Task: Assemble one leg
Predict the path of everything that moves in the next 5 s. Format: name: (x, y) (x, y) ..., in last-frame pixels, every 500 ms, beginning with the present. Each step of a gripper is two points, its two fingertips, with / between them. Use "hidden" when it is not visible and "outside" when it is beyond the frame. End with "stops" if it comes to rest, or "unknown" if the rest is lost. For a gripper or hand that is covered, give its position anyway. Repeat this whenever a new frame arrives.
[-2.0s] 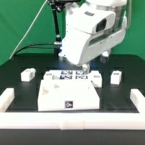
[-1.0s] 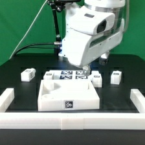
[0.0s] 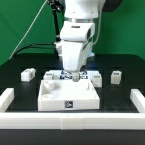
white square tabletop: (68, 95) (68, 95) (68, 95) (68, 95) (68, 95) (70, 95) (72, 97) (84, 98) (98, 100) (109, 101) (109, 101)
gripper: (77, 79)/(83, 71) (78, 83)/(75, 75) (75, 83)/(72, 76) (71, 88)/(69, 80) (72, 88)/(70, 81) (71, 85)/(70, 84) (71, 85)/(71, 84) (85, 90)/(85, 89) (105, 92)/(105, 92) (108, 94)/(107, 92) (110, 97)/(106, 89)

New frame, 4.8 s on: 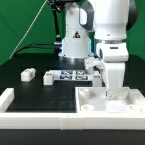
gripper: (109, 97)/(106, 89) (110, 98)/(106, 89) (109, 83)/(107, 76) (105, 74)/(105, 68) (101, 74)/(108, 69) (99, 72)/(116, 70) (101, 72)/(120, 72) (103, 71)/(121, 72) (105, 69)/(124, 71) (106, 70)/(124, 72) (108, 73)/(126, 75)

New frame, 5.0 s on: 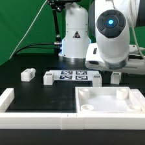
white table leg with markers: (116, 77) (116, 77) (116, 73) (116, 66) (115, 62) (113, 59) (112, 60) (122, 64) (134, 67) (138, 66) (138, 69)
gripper: (108, 73)/(126, 75) (110, 73)/(124, 75) (113, 74)/(121, 75) (112, 66)/(121, 67) (111, 54)/(119, 55) (110, 54)/(118, 55) (108, 54)/(116, 55) (115, 58)/(125, 58) (127, 61)/(137, 60) (132, 60)/(142, 59) (130, 62)/(140, 60)

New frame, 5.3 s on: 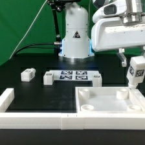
white table leg with markers: (137, 72) (135, 76) (134, 83) (134, 86) (136, 88) (137, 91) (136, 92) (136, 94) stops
gripper: (129, 66)/(139, 64) (128, 70)/(138, 69) (124, 75)/(135, 74) (129, 79)/(139, 78) (129, 83)/(139, 82) (128, 85)/(139, 83) (126, 89)/(137, 88) (123, 89)/(139, 87) (120, 90)/(143, 87) (118, 80)/(142, 78) (122, 81)/(144, 77)

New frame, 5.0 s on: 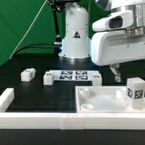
white table leg with markers: (136, 94) (136, 94) (136, 94) (134, 94) (132, 95) (133, 95) (134, 95) stops
gripper: (122, 81)/(144, 77) (123, 86)/outside (116, 94)/(140, 89) (123, 94)/(139, 91) (126, 93)/(136, 91) (127, 92)/(140, 92) (130, 91)/(141, 94) (132, 91)/(140, 95) (125, 90)/outside (120, 93)/outside (121, 95)/outside

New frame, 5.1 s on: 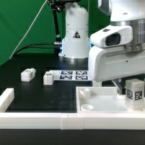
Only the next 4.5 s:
gripper: (123, 94)/(144, 90) (128, 93)/(139, 91) (129, 92)/(141, 93) (131, 91)/(141, 94) (133, 91)/(140, 95) (126, 90)/outside (125, 92)/outside (126, 93)/outside (130, 93)/(143, 91) (129, 92)/(141, 93)

